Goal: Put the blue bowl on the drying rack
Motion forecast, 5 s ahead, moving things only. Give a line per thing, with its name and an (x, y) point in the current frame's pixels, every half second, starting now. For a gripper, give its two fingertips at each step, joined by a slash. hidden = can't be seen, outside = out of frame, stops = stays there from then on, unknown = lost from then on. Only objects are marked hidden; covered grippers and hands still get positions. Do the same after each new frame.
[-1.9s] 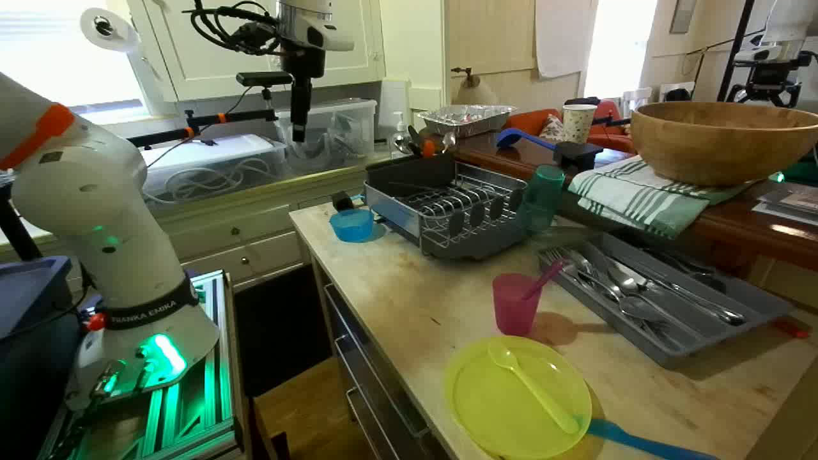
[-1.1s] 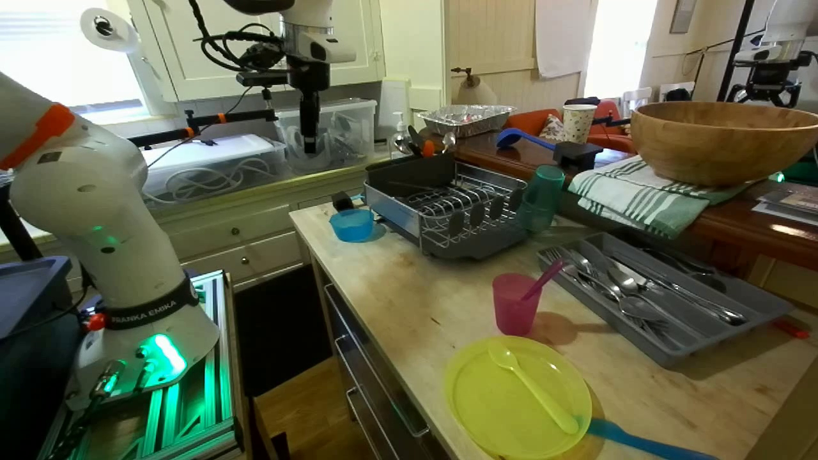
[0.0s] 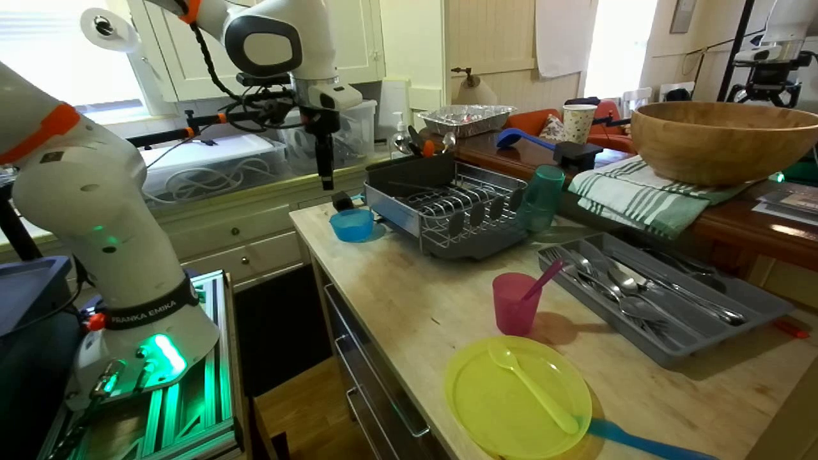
blue bowl: (353, 225) (353, 225) (353, 225) (353, 225) (353, 225) (347, 223) (333, 227) (322, 227) (312, 224) (319, 215) (345, 195)
gripper: (330, 189)/(329, 172) (348, 202)/(344, 184) (362, 216)/(353, 198) (360, 228)/(349, 210) (359, 236)/(351, 223) (353, 237)/(351, 234) (345, 240)/(344, 239) (337, 240)/(336, 239) (327, 237)/(326, 236) (336, 223)/(335, 223) (362, 194)/(361, 195)

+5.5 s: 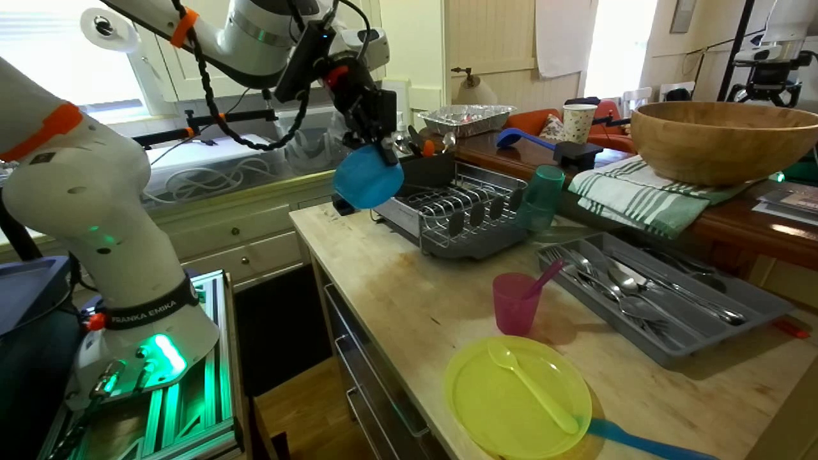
blue bowl: (368, 176) (369, 176) (381, 167) (395, 163) (409, 163) (415, 166) (418, 174) (436, 171) (452, 167) stops
gripper: (393, 164)/(392, 166) (395, 162)/(393, 164) (409, 147)/(407, 149) (424, 137)/(423, 139) (437, 137)/(436, 140) (442, 138)/(441, 140) (442, 144)/(441, 147) (455, 141)/(454, 143) (465, 136)/(464, 138) stops

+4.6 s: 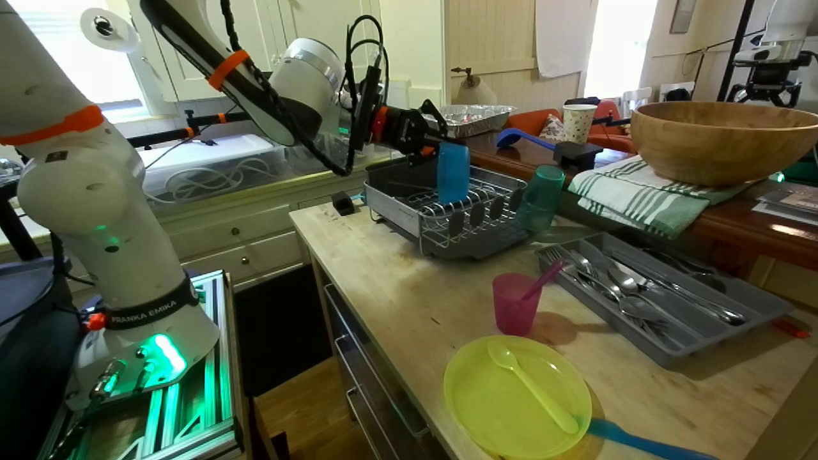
blue bowl: (452, 172) (455, 168) (456, 167) (457, 175) (459, 180) (460, 184) (460, 186) stops
gripper: (465, 144)/(465, 146) (466, 140)/(465, 142) (465, 136)/(465, 138) (463, 141)/(463, 143) (464, 148)/(464, 150) (462, 155)/(462, 156) (461, 154)/(461, 156) (457, 156)/(458, 158) stops

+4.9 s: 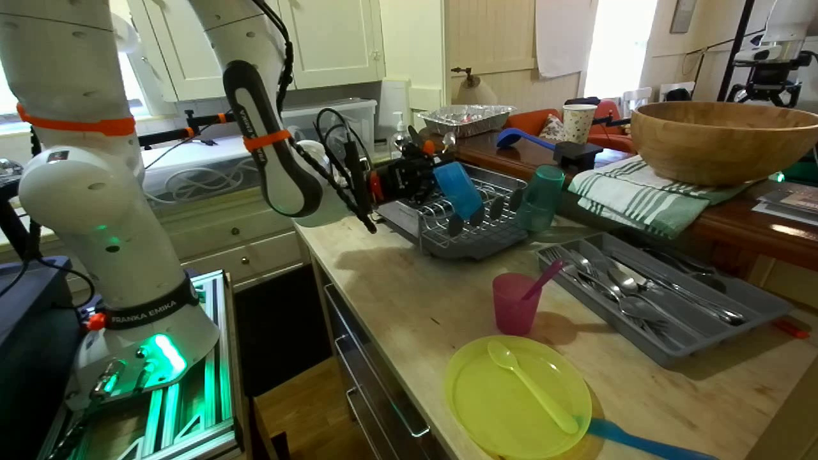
blue bowl: (458, 190) (457, 195) (457, 200) (459, 204) (460, 208) (455, 220) (448, 234) stops
gripper: (454, 161)/(454, 163) (454, 163)/(454, 165) (455, 172)/(455, 174) (456, 175)/(456, 177) (458, 179)/(458, 181) (454, 186)/(456, 199) (447, 176)/(453, 211) (446, 174)/(452, 215) (450, 174)/(450, 215) (449, 177)/(443, 217) (450, 177)/(439, 217)

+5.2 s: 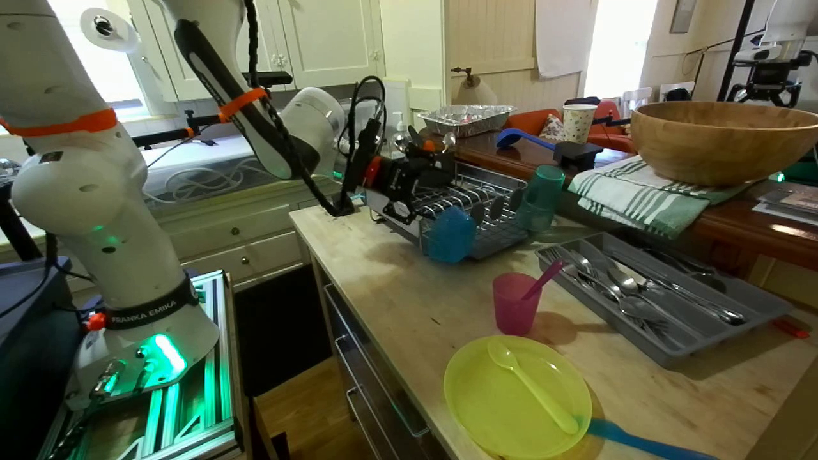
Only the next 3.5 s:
gripper: (451, 175)/(437, 216) (449, 170)/(431, 210) (448, 171)/(424, 209) (448, 168)/(420, 204) (447, 159)/(421, 191) (450, 155)/(426, 180) stops

